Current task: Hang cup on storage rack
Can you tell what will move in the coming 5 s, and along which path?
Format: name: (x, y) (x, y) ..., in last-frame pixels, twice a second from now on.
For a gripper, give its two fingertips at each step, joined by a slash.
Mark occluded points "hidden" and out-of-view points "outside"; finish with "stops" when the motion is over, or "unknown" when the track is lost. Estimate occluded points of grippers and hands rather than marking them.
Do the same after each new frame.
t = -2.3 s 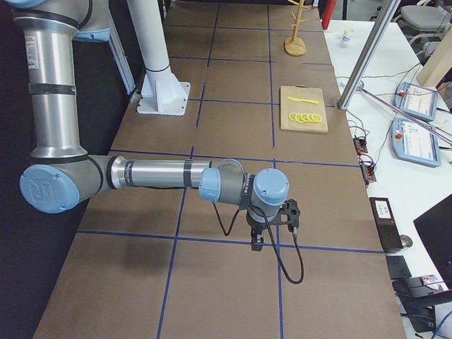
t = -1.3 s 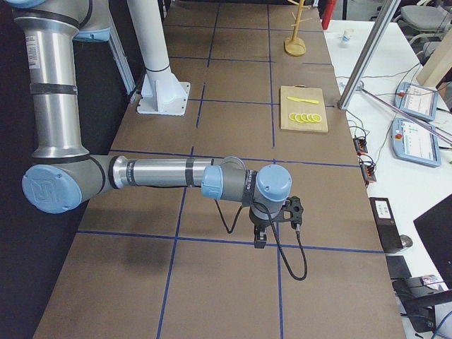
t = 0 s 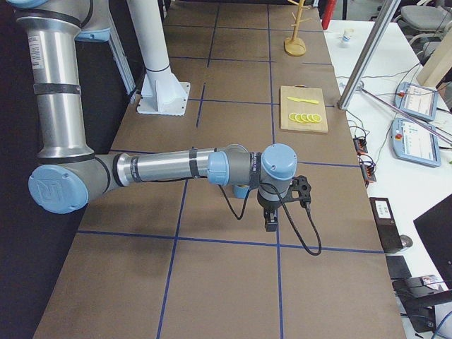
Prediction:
blue cup: (241, 185) (241, 185) (241, 185) (241, 185) (241, 185) (241, 182) (243, 176) (245, 166) (248, 137) (251, 108) (252, 94)
robot's right gripper: (265, 201)/(268, 226) (263, 182)/(265, 205) (256, 173)/(256, 194) (248, 169)/(246, 189) (247, 176)/(244, 195) (246, 181)/(243, 198) (244, 187)/(243, 191) (246, 171)/(246, 172) (256, 131)/(256, 132) (251, 102)/(251, 103) (250, 95)/(249, 96)

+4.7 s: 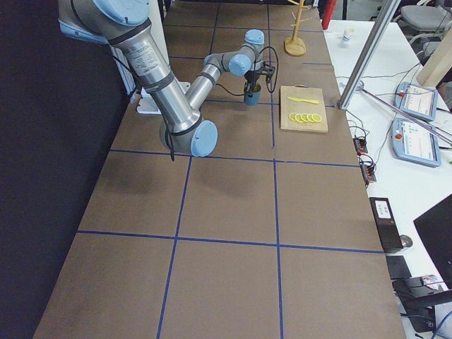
robot's left gripper: (264, 1)/(261, 6) (264, 1)/(261, 6) (264, 1)/(261, 6) (264, 1)/(261, 6) (265, 1)/(262, 6) (262, 10)/(256, 14) (257, 32)/(248, 34) (251, 56)/(239, 58) (248, 71)/(235, 74) (246, 81)/(234, 85) (250, 87)/(237, 91)
robot's right gripper: (251, 97)/(250, 97) (249, 95)/(249, 96) (249, 95)/(248, 95) (247, 93)/(246, 95) (253, 82)/(246, 92) (263, 78)/(255, 90) (269, 89)/(263, 104) (272, 108)/(271, 123) (272, 118)/(273, 134) stops

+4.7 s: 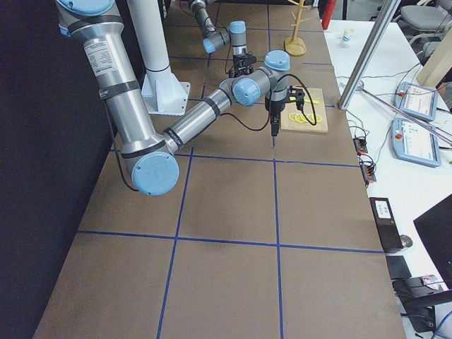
blue cup: hidden hidden hidden hidden hidden (296, 40) (301, 34) (310, 23) (319, 12) (321, 8) (320, 7)
robot's left gripper: (248, 85)/(236, 89) (250, 88)/(237, 91) (246, 90)/(239, 92) (246, 89)/(243, 90) (264, 75)/(262, 76) (279, 56)/(279, 56) (293, 37)/(294, 35) (304, 27)/(306, 24) (315, 16)/(318, 12) (321, 8)/(323, 4) (319, 7)/(321, 3)
robot's right gripper: (274, 119)/(274, 135) (274, 119)/(275, 135) (274, 118)/(275, 134) (275, 118)/(276, 134) (279, 122)/(281, 139) (277, 146)/(285, 164) (267, 161)/(276, 182) (264, 160)/(273, 181) (265, 157)/(274, 177) stops

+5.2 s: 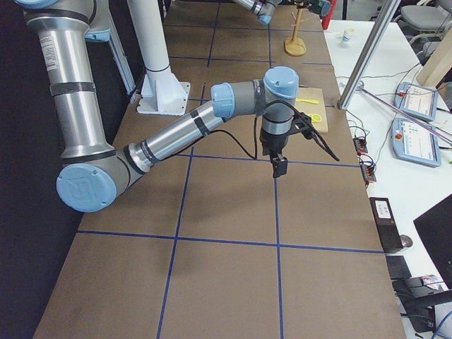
blue cup: (320, 7) (318, 8) (317, 8) (315, 7) (311, 6) (308, 6) (306, 7) stops
robot's left gripper: (317, 7)/(319, 3) (314, 7)/(316, 3) (314, 7)/(316, 4) (313, 8)/(315, 4) (309, 5)/(311, 2) (305, 4)/(307, 1) (303, 6)/(305, 3) (303, 9)/(305, 5) (303, 9)/(305, 6) (303, 7)/(305, 4) (300, 9)/(305, 1)

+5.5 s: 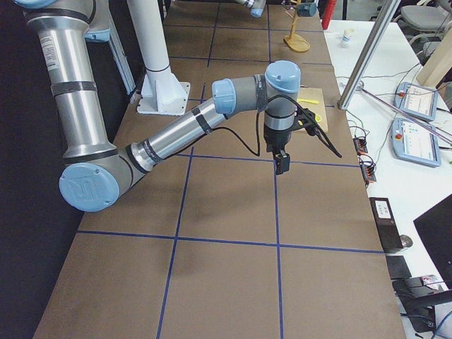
robot's left gripper: (298, 11)/outside (300, 4)/outside outside outside outside outside outside outside outside stops
robot's right gripper: (270, 152)/(279, 173) (270, 152)/(279, 173) (270, 153)/(279, 174) (269, 155)/(278, 175) (267, 158)/(275, 179) (262, 166)/(268, 188) (257, 173)/(262, 195) (256, 182)/(258, 206) (247, 194)/(247, 220) (236, 209)/(235, 236) (247, 225)/(245, 252)

